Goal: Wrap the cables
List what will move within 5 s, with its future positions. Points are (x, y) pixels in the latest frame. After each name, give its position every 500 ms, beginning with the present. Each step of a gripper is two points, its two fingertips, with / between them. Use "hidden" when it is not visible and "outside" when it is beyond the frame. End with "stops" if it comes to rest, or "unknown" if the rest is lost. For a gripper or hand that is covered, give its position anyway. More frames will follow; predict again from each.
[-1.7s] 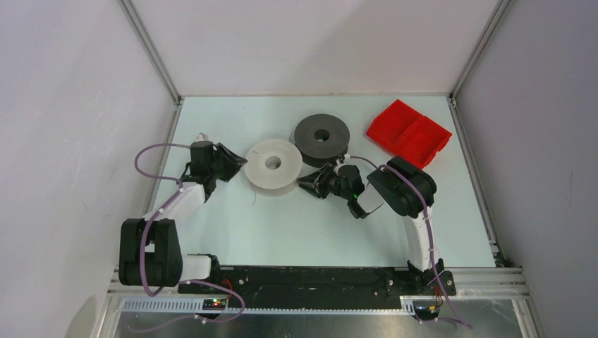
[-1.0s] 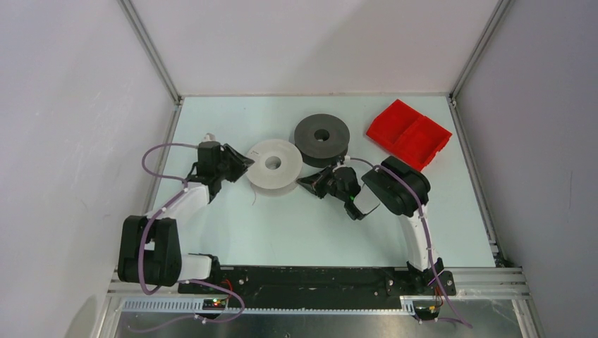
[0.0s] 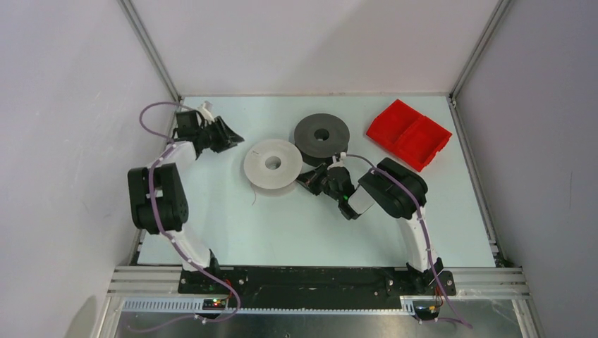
white spool: (273, 166) (276, 167) (279, 170) (281, 170) (282, 167) stops
thin pinkish cable: (253, 190) (254, 190) (261, 198) (263, 199) (265, 197) (268, 194) stops
robot's left gripper: (238, 143)/(244, 139) (250, 155)/(251, 155) (251, 170)/(251, 170) (253, 173)/(253, 173) (255, 173)/(255, 173) (261, 174)/(261, 174) (259, 177)/(260, 176) (255, 174)/(256, 172) (239, 171)/(241, 168) (215, 166)/(219, 162) (230, 171)/(234, 167)
robot's right gripper: (295, 176)/(295, 176) (295, 176)/(295, 176) (297, 174)/(297, 174) (299, 173)/(299, 173) (300, 172)/(300, 172) (300, 171)/(300, 171) (300, 171)/(300, 172) (293, 178)/(294, 179) (311, 185)/(312, 186) (319, 173)/(323, 174) (321, 157)/(326, 159)

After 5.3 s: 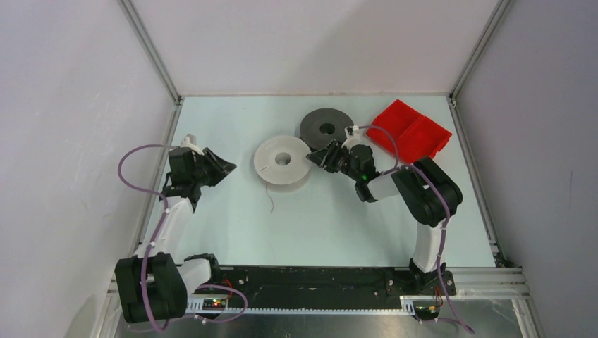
white spool: (283, 163) (283, 163) (283, 163) (283, 163) (277, 164) (271, 166) stops
thin pinkish cable: (268, 193) (268, 193) (268, 193) (268, 193) (262, 193) (253, 193) stops
robot's right gripper: (308, 155)/(313, 157) (293, 168)/(296, 169) (305, 151)/(310, 153) (308, 155)/(313, 156) (296, 168)/(298, 169) (290, 179)/(294, 181) (303, 166)/(306, 170) (301, 156)/(304, 161) (301, 160)/(303, 165) (298, 164)/(299, 165) (291, 170)/(291, 170)

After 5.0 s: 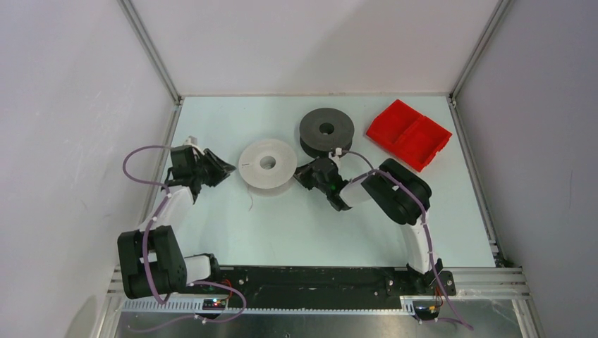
robot's right gripper: (291, 170)/(291, 170) (290, 170)/(290, 170) (289, 168)/(289, 168) (284, 168)/(284, 168) (285, 167)/(285, 167) (284, 161)/(284, 161) (281, 164)/(281, 164) (279, 167)/(279, 167) stops

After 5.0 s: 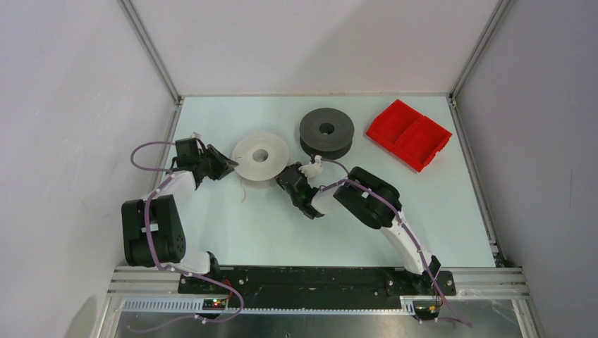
robot's right gripper: (277, 168)/(277, 169) (276, 169)/(276, 169) (275, 169)/(275, 170) (275, 169)/(276, 170) (279, 168)/(280, 169) (288, 167)/(289, 168) (290, 167)/(291, 168) (302, 160)/(303, 161) (296, 146)/(297, 147) (291, 150)/(291, 150) (288, 152)/(289, 152)

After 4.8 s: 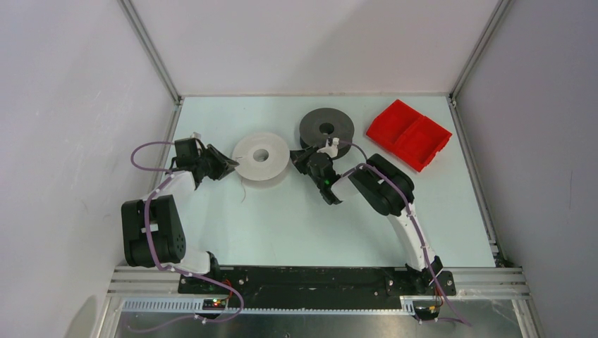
thin pinkish cable: (242, 186) (242, 186) (242, 186) (242, 186) (242, 186) (242, 186) (242, 186) (251, 184) (262, 185) (256, 187) (252, 188)
robot's left gripper: (235, 167)/(237, 164) (234, 167)/(237, 164) (234, 167)/(237, 162) (221, 159)/(224, 154) (193, 169)/(196, 161) (191, 172)/(195, 165) stops
robot's right gripper: (288, 152)/(289, 152) (287, 152)/(288, 152) (295, 159)/(297, 160) (287, 164)/(290, 165) (246, 191)/(255, 188) (238, 202)/(247, 197) (244, 202)/(247, 200) (259, 193)/(259, 193) (270, 188)/(270, 188) (276, 181)/(276, 181) (269, 189)/(270, 189)

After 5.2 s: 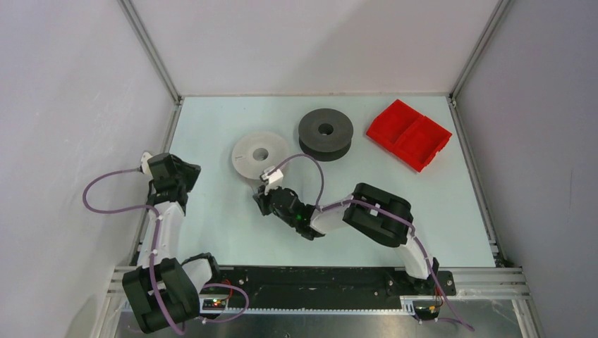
thin pinkish cable: (252, 188) (251, 187) (258, 183) (261, 182) (262, 182) (264, 182) stops
robot's left gripper: (193, 175)/(197, 167) (193, 175)/(197, 167) (193, 175)/(197, 167) (194, 176)/(198, 168) (212, 178)/(213, 175) (243, 186)/(243, 186) (253, 182)/(253, 182) (256, 180)/(256, 180) (258, 177)/(258, 177) stops
robot's right gripper: (255, 195)/(255, 194) (244, 202)/(244, 202) (264, 187)/(264, 187) (269, 185)/(270, 185) (271, 185)/(271, 184) (273, 184)/(274, 184) (274, 184)/(274, 184) (275, 185)/(275, 185) (275, 187)/(276, 186) (279, 191)/(279, 191) (282, 192)/(282, 191)

